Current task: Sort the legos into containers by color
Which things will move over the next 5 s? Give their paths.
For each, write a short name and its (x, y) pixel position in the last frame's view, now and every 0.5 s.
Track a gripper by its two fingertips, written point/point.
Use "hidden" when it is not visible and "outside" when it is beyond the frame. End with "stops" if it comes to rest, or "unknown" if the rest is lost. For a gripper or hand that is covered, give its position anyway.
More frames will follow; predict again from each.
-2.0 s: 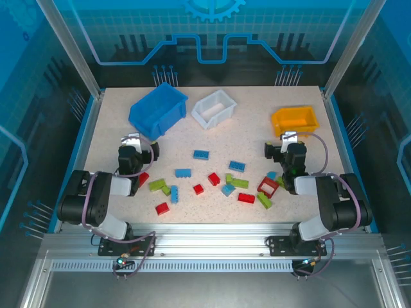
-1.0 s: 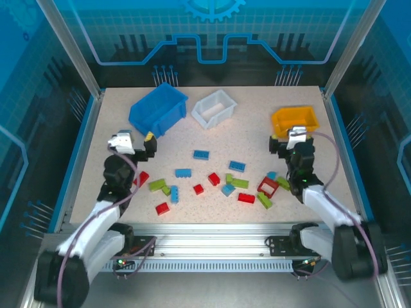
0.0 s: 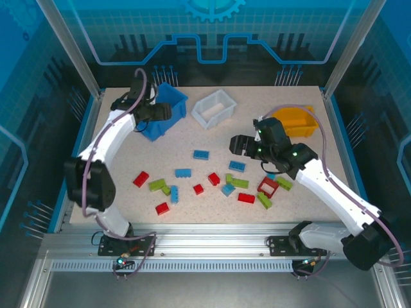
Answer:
blue plastic bin: (158, 111) (158, 111) (158, 113) (159, 116) (176, 119) (181, 125) (177, 124) (175, 123) stops
white plastic bin: (214, 109) (214, 109) (214, 109) (214, 111) (225, 125) (229, 135) (226, 130) (222, 129) (218, 129) (213, 130) (213, 130)
long blue brick: (201, 155) (201, 155) (201, 155) (201, 155) (201, 155) (202, 155) (202, 161) stops
robot's left gripper: (149, 114)/(166, 112) (156, 112)/(171, 113) (162, 116)/(170, 116) (172, 115)/(176, 115) (191, 120)/(193, 119) (197, 125)/(199, 124) (195, 127)/(197, 126) (189, 118)/(191, 118) (187, 121)/(196, 118) (208, 120)/(225, 118) (234, 143)/(250, 147)
robot's right gripper: (234, 143)/(252, 147) (225, 122)/(241, 130) (218, 110)/(231, 118) (219, 114)/(225, 117) (235, 127)/(238, 127) (239, 136)/(241, 137) (239, 133)/(242, 134) (225, 129)/(227, 130) (222, 129)/(233, 130) (287, 115)/(298, 126) (292, 124)/(298, 135)

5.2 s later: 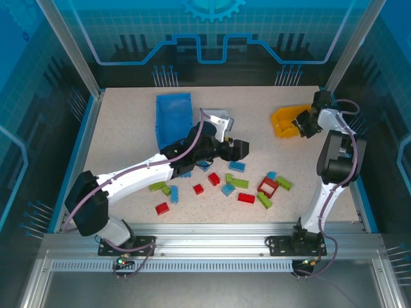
yellow plastic bin: (293, 121) (273, 125) (253, 129) (249, 130) stops
robot's left gripper: (232, 141)/(248, 146) (212, 139)/(230, 142) (197, 150)/(216, 152) (197, 155)/(215, 158) (194, 162)/(209, 164) (136, 174)/(154, 165) (130, 188)/(146, 171) (134, 186)/(147, 172) (138, 177)/(147, 168) (162, 134)/(175, 129) (168, 133)/(180, 131)
robot's right gripper: (294, 126)/(297, 131) (276, 126)/(278, 126) (261, 129)/(262, 130) (255, 131)/(261, 131) (261, 118)/(273, 120) (223, 167)/(235, 162) (210, 176)/(224, 170) (210, 175)/(224, 170) (210, 174)/(224, 169) (225, 152)/(239, 150) (219, 149)/(233, 148)

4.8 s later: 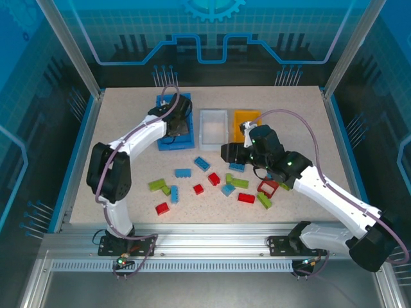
long green brick: (284, 183) (284, 183) hidden hidden (284, 183) (284, 183) (284, 182) (284, 158) (246, 132) (246, 136) (244, 127)
robot's left gripper: (169, 131)/(181, 129) (167, 134)/(179, 131) (166, 138)/(181, 135) (166, 133)/(183, 130) (186, 137)/(202, 137) (230, 177)/(244, 185) (233, 175)/(247, 183) (221, 163)/(236, 168) (206, 155)/(221, 157) (194, 161)/(209, 161) (198, 163)/(213, 165)
robot's right gripper: (223, 148)/(237, 147) (200, 154)/(213, 150) (187, 164)/(202, 157) (205, 154)/(221, 149) (274, 162)/(286, 171) (282, 170)/(286, 186) (284, 176)/(284, 187) (280, 149)/(282, 152) (246, 129)/(249, 131) (244, 135)/(251, 136) (247, 123)/(256, 126)

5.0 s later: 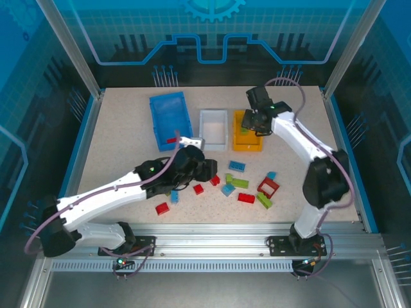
red window frame brick: (268, 187) (268, 187) (268, 187) (253, 168) (229, 140) hidden (172, 117) (168, 123) hidden (167, 123) (167, 123)
robot's left gripper: (199, 163)/(214, 165) (252, 176)/(260, 181) (259, 181)/(265, 186) (253, 180)/(253, 180) (181, 121)/(181, 121) (163, 117)/(163, 117) (165, 115)/(168, 116) (162, 111)/(171, 111) (188, 134)/(201, 135) (194, 159)/(206, 158) (195, 160)/(207, 159)
robot's right gripper: (247, 123)/(256, 126) (288, 146)/(298, 149) (289, 155)/(299, 158) (287, 157)/(295, 159) (241, 159)/(249, 157) (212, 156)/(220, 153) (211, 156)/(219, 153) (228, 157)/(240, 155) (240, 167)/(256, 165) (236, 171)/(250, 164) (235, 167)/(244, 163)

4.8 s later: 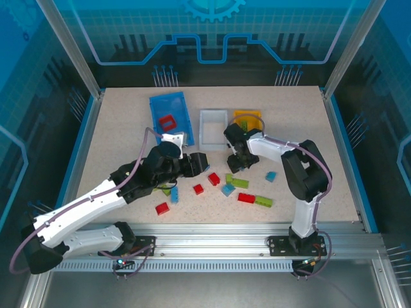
long blue brick: (237, 166) (225, 153) (214, 141) (210, 138) stops
small red brick: (198, 189) (198, 189) (198, 189) hidden hidden hidden hidden hidden hidden (181, 134) hidden
robot's left gripper: (194, 159)/(206, 158) (194, 162)/(206, 161) (185, 160)/(198, 157) (182, 163)/(195, 160) (178, 177)/(191, 175) (189, 191)/(204, 188) (196, 189)/(202, 188) (182, 170)/(189, 168) (171, 134)/(177, 133) (170, 135)/(180, 133) (192, 141)/(207, 141)
robot's right gripper: (236, 168)/(249, 162) (237, 166)/(242, 163) (209, 139)/(215, 138) (207, 140)/(218, 140) (209, 144)/(221, 142) (227, 182)/(239, 175) (230, 182)/(242, 176) (228, 182)/(240, 176) (213, 166)/(225, 161) (231, 164)/(245, 164) (265, 189)/(274, 199)

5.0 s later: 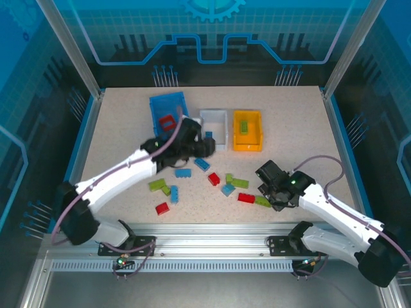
long green brick: (263, 201) (263, 201) (266, 193) (258, 173) (249, 152) (241, 136) stops
small blue brick: hidden hidden hidden hidden hidden (271, 176) (271, 176) (271, 176) (254, 164) (226, 144) (216, 138)
robot's left gripper: (196, 143)/(210, 144) (225, 175)/(238, 182) (219, 168)/(232, 175) (220, 168)/(232, 174) (221, 170)/(234, 176) (221, 172)/(234, 178) (207, 173)/(222, 178) (191, 178)/(206, 179) (181, 175)/(196, 173) (165, 160)/(183, 157) (165, 161)/(182, 158)
robot's right gripper: (265, 190)/(273, 200) (261, 194)/(265, 207) (265, 190)/(266, 192) (248, 131)/(250, 133) (241, 136)/(246, 138) (244, 121)/(254, 124) (264, 155)/(280, 160) (263, 174)/(275, 179) (261, 171)/(267, 172) (214, 133)/(220, 132) (213, 140)/(223, 140)

